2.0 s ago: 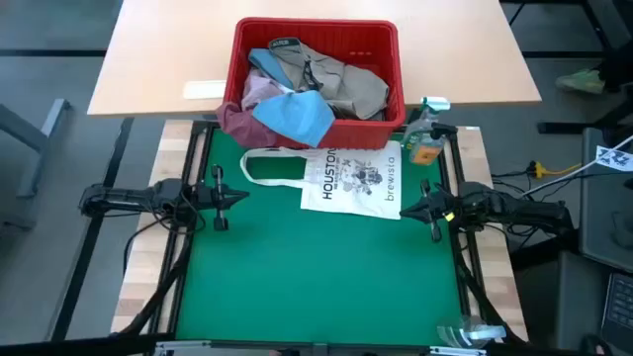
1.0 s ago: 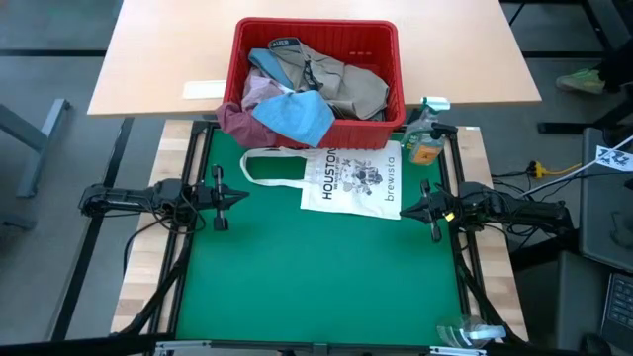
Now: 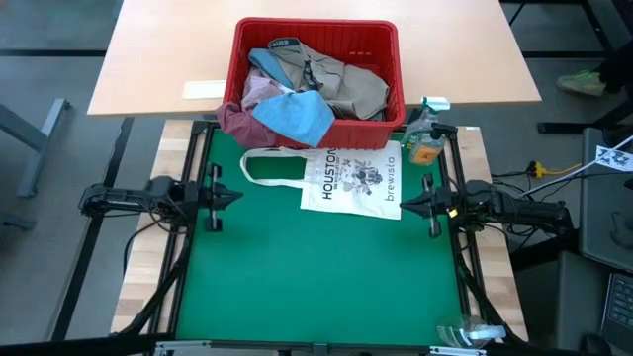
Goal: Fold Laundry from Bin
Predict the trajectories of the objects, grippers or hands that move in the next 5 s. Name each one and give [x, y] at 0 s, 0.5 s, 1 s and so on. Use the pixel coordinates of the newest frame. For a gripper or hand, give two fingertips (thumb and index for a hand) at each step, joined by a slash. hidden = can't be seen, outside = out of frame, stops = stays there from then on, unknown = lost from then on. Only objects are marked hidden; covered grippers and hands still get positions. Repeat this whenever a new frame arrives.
light blue jeans: [295, 100] [295, 100] [295, 100] [295, 100] [295, 100] [295, 100] [295, 100] [294, 99] [292, 96] [294, 92] [299, 87]
robot's left gripper: [243, 195]/[243, 195] [231, 176]/[230, 181] [232, 171]/[231, 179] [248, 163]/[249, 171] [285, 150]/[289, 160] [314, 129]/[322, 143] [312, 136]/[318, 151] [299, 129]/[305, 143] [301, 122]/[306, 127] [298, 96]/[299, 97] [291, 49]/[291, 49]
robot's right gripper: [401, 205]/[400, 205] [400, 204]/[400, 203] [400, 200]/[400, 200] [403, 196]/[403, 196] [403, 195]/[403, 195] [403, 195]/[403, 195] [402, 196]/[402, 196] [402, 196]/[402, 196] [402, 193]/[402, 193] [409, 181]/[409, 177] [424, 164]/[427, 152]

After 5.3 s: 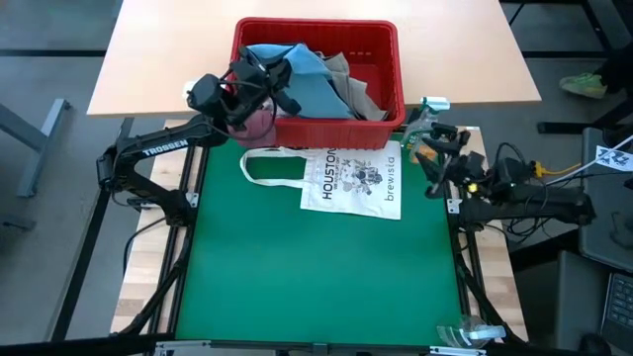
light blue jeans: [302, 85] [299, 94] [296, 102] [294, 106] [293, 110] [293, 109] [302, 92] [313, 77] [326, 74] [322, 99] [304, 140]
human hand: outside outside [388, 352]/[391, 347] [375, 342]/[378, 336] [359, 328]/[363, 323] [351, 321]/[356, 315] [387, 336]/[393, 326] outside outside outside outside
robot's left gripper: [298, 49]/[298, 49] [314, 81]/[314, 81] [295, 119]/[295, 119] [292, 155]/[292, 156] [292, 155]/[292, 156] [292, 149]/[292, 150] [271, 78]/[272, 79] [243, 42]/[244, 43] [234, 36]/[234, 36] [246, 86]/[246, 87] [238, 131]/[238, 133]
robot's right gripper: [414, 151]/[420, 138] [373, 121]/[381, 107] [339, 119]/[343, 106] [334, 109]/[339, 96] [319, 111]/[323, 99] [316, 103]/[317, 100] [328, 50]/[328, 49] [358, 12]/[359, 12] outside [432, 36]/[432, 36] [473, 80]/[473, 80]

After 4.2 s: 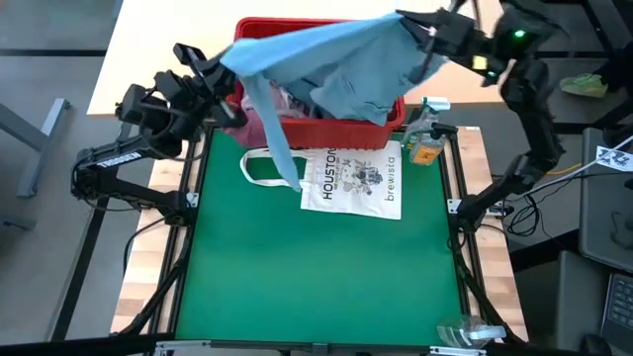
light blue jeans: [332, 74] [315, 115] [297, 157] [280, 191] [272, 194] [272, 197] [274, 199] [279, 190] stops
robot's left gripper: [236, 49]/[237, 50] [243, 108]/[243, 109] [231, 141]/[231, 143] [241, 169]/[241, 170] [258, 217]/[258, 218] [259, 222]/[258, 223] [285, 215]/[285, 216] [289, 153]/[289, 153] [261, 123]/[261, 124] [262, 128]/[263, 129] [263, 129]/[263, 130]
robot's right gripper: [403, 7]/[403, 7] [455, 61]/[455, 61] [484, 90]/[484, 90] [506, 131]/[506, 131] [409, 156]/[409, 156] [357, 203]/[357, 203] [346, 224]/[346, 224] [343, 228]/[343, 228] [320, 241]/[317, 235] [313, 254]/[306, 242] [311, 245]/[305, 234]

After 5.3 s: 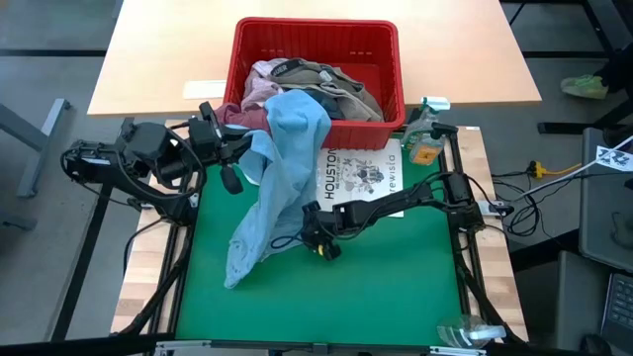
light blue jeans: [278, 185] [285, 185] [305, 188] [325, 201] [332, 207] [337, 210] [339, 210] [339, 211] stops
robot's left gripper: [263, 131]/[264, 132] [251, 128]/[251, 129] [244, 168]/[244, 169] [244, 221]/[244, 221] [256, 257]/[255, 258] [264, 266]/[264, 267] [268, 269]/[268, 270] [269, 269]/[269, 270] [269, 270]/[269, 270] [270, 269]/[270, 270] [280, 270]/[280, 271]
robot's right gripper: [309, 235]/[308, 232] [321, 229]/[321, 229] [362, 201]/[362, 201] [392, 170]/[392, 170] [398, 159]/[399, 158] [408, 153]/[408, 151] [410, 150]/[411, 148] [411, 150]/[412, 143] [407, 165]/[408, 154] [384, 213]/[383, 205] [376, 237]/[376, 229]

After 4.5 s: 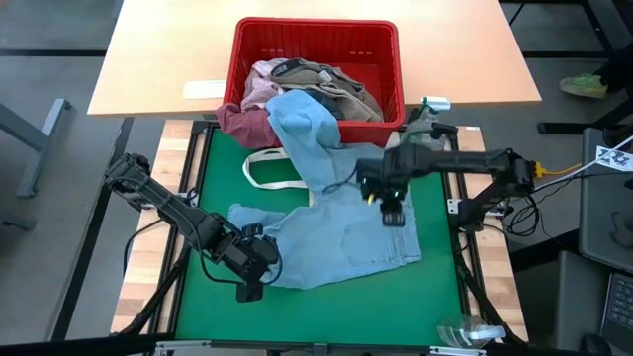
light blue jeans: [339, 211] [340, 216] [341, 221] [341, 225] [340, 226] stops
white printed tote bag: [343, 172] [347, 174] [350, 177] stops
robot's left gripper: [270, 269]/[270, 270] [280, 270]/[280, 271] [280, 269]/[280, 271] [282, 260]/[282, 269] [249, 230]/[253, 237] [229, 229]/[234, 234] [235, 226]/[241, 230] [237, 229]/[241, 231] [218, 233]/[218, 233] [208, 276]/[208, 276] [252, 292]/[252, 292]
robot's right gripper: [384, 213]/[383, 205] [376, 237]/[376, 229] [416, 245]/[415, 237] [425, 243]/[424, 235] [425, 244]/[424, 236] [425, 244]/[424, 237] [424, 245]/[423, 237] [424, 245]/[423, 237] [427, 239]/[428, 231] [435, 238]/[436, 230] [431, 238]/[430, 230]

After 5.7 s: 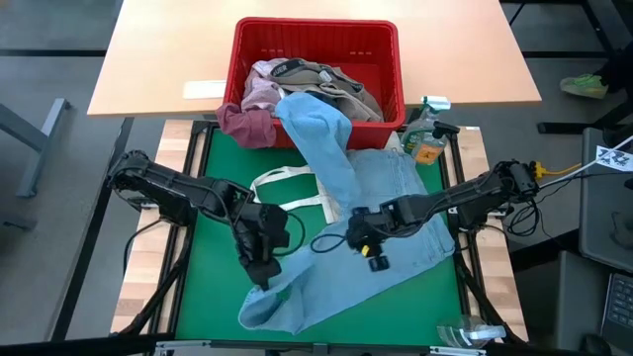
light blue jeans: [348, 230] [349, 228] [348, 228] [348, 228] [348, 228] [348, 228] [347, 228] [346, 227] [355, 215] [361, 204] [360, 202]
robot's left gripper: [268, 287]/[268, 287] [282, 245]/[282, 245] [283, 242]/[283, 242] [283, 240]/[283, 240] [283, 240]/[283, 240] [283, 240]/[283, 240] [281, 244]/[281, 244] [270, 253]/[270, 253] [247, 261]/[247, 261] [263, 224]/[267, 229] [257, 231]/[262, 240]
robot's right gripper: [355, 253]/[353, 245] [332, 272]/[327, 263] [317, 275]/[311, 266] [306, 286]/[300, 278] [302, 280]/[297, 271] [286, 280]/[282, 271] [283, 288]/[278, 279] [283, 275]/[283, 274] [320, 217]/[319, 217] [341, 199]/[341, 199] [345, 195]/[345, 195]

